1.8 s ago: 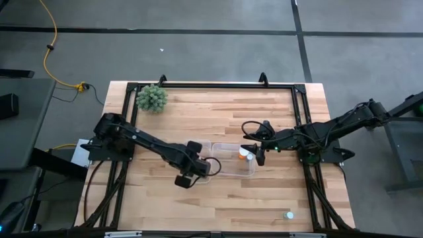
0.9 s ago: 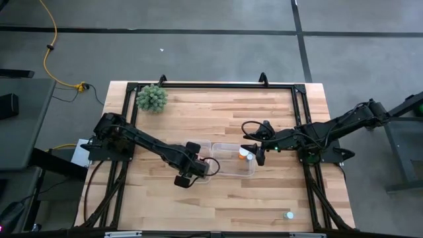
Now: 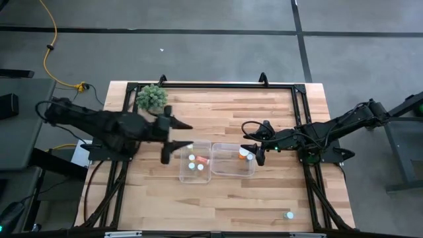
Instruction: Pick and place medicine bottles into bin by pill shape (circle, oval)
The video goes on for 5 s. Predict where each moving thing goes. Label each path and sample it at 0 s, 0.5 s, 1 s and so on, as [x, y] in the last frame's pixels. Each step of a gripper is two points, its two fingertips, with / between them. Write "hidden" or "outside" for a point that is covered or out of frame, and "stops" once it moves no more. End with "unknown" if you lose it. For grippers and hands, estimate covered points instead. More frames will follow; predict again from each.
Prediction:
white-capped bottle of teal pills: [288, 216] [288, 216] [288, 216] [288, 216] hidden hidden hidden hidden hidden [249, 192] [223, 152]
robot's left gripper: [194, 129]/[194, 142] [180, 129]/[179, 139] [179, 128]/[179, 139] [179, 126]/[179, 138] [179, 126]/[179, 137] [179, 124]/[179, 135] [179, 124]/[179, 135] [179, 124]/[179, 135] [179, 124]/[179, 135] [179, 124]/[179, 135] [180, 134]/[178, 144]
robot's right gripper: [240, 146]/[243, 138] [239, 143]/[242, 134] [237, 143]/[239, 136] [266, 180]/[272, 172] [289, 218]/[298, 214] [286, 216]/[295, 212] [285, 219]/[294, 216] [285, 217]/[293, 214] [288, 217]/[293, 215] [264, 206]/[267, 203] [219, 151]/[220, 146]

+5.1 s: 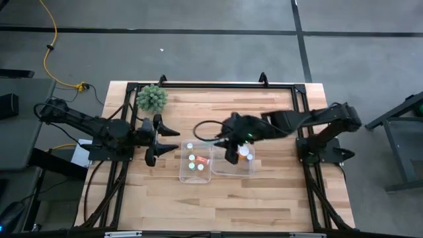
white-capped bottle of teal pills: [217, 141] [204, 142] [200, 142] [198, 140] [197, 140] [196, 140] hidden hidden hidden hidden hidden
robot's left gripper: [180, 135]/[179, 146] [184, 125]/[186, 135] [194, 137]/[194, 137] [196, 139]/[196, 139] [196, 137]/[196, 137] [196, 137]/[196, 137] [169, 122]/[169, 122] stops
robot's right gripper: [215, 145]/[216, 140] [207, 143]/[207, 138] [205, 142]/[205, 137] [204, 140]/[205, 135] [198, 139]/[198, 134] [193, 138]/[194, 133] [200, 151]/[200, 146] stops

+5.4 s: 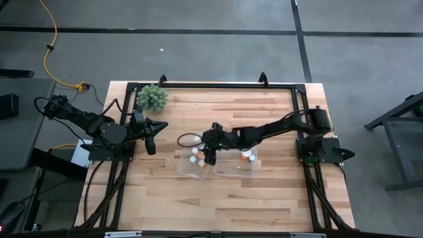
robot's left gripper: [168, 124]/[168, 124] [172, 124]/[172, 124] [173, 117]/[173, 117] [172, 111]/[172, 111] [165, 115]/[165, 115] [163, 126]/[163, 126] [168, 138]/[168, 138] stops
robot's right gripper: [198, 150]/[201, 140] [225, 130]/[227, 121] [243, 122]/[243, 122] [257, 118]/[257, 118] [256, 121]/[256, 121] [256, 121]/[256, 121] [257, 123]/[257, 123] [273, 130]/[273, 130] [269, 138]/[269, 138] [265, 140]/[265, 140] [264, 140]/[264, 140]

